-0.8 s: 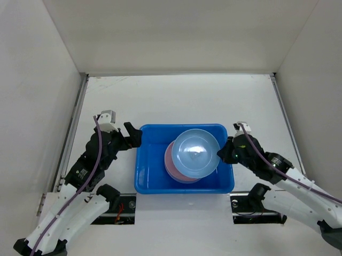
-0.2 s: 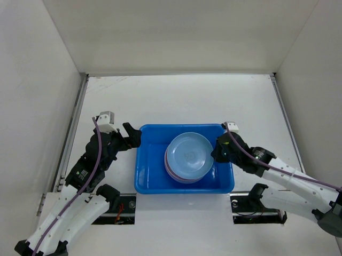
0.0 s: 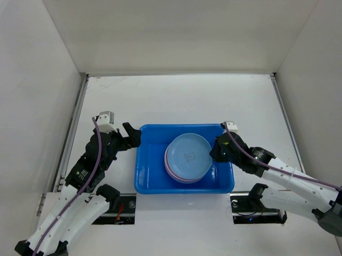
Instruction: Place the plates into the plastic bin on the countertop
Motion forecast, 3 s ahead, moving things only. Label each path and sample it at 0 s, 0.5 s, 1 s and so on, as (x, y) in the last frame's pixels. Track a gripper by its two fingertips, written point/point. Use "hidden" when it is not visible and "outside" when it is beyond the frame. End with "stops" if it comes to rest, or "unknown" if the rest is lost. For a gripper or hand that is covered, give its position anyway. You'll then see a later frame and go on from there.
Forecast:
robot's left gripper: (121, 133)/(140, 131) (121, 133)/(140, 131) (119, 135)/(139, 131) (112, 142)/(129, 133) (105, 142)/(124, 134) (102, 143)/(122, 134) (101, 142)/(122, 134)
robot's right gripper: (210, 153)/(211, 153) (201, 155)/(211, 154) (200, 144)/(217, 142) (233, 133)/(251, 138) (250, 129)/(267, 139) stops

